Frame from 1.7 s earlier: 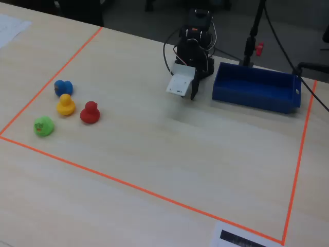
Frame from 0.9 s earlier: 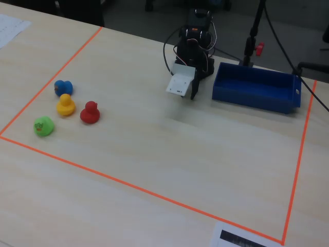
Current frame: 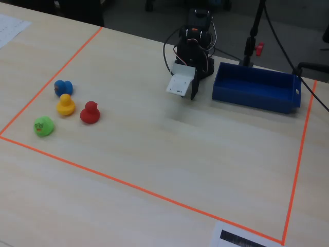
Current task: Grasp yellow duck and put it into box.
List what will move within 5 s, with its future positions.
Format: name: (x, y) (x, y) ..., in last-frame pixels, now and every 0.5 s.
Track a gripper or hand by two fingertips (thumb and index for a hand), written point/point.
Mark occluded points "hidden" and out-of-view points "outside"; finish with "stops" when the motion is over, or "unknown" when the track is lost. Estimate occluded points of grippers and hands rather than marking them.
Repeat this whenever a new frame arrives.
human hand: outside outside outside outside outside outside outside outside (320, 120)/(325, 127) (321, 127)/(326, 135) (317, 134)/(324, 139)
gripper: (184, 99)/(189, 100) (184, 99)/(189, 100) (184, 99)/(188, 100) (180, 102)/(180, 102) (142, 85)/(142, 85) (72, 53)/(72, 53) (71, 65)/(71, 68) (70, 84)/(71, 87) (57, 84)/(56, 88) (73, 95)/(73, 103) (70, 97)/(69, 105)

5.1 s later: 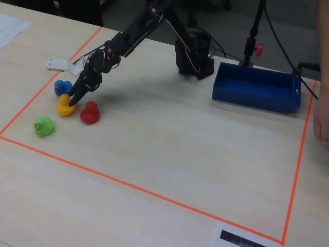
yellow rubber duck: (65, 106) (64, 108) (63, 106) (90, 88) (160, 76) (220, 65) (235, 62) (232, 68) (228, 75) (227, 77) (227, 77)
human hand: (316, 135)/(324, 140) (309, 140)/(316, 144) (318, 131)/(325, 138) outside outside outside outside outside outside outside outside
gripper: (68, 98)/(67, 106) (62, 103)/(61, 111) (59, 103)/(59, 104) (81, 87)/(82, 88) (160, 73)/(162, 75) (218, 66)/(221, 67) (231, 64)/(234, 64) (239, 73)/(243, 73) (235, 76)/(250, 76) (179, 88)/(179, 88) (179, 95)/(179, 95)

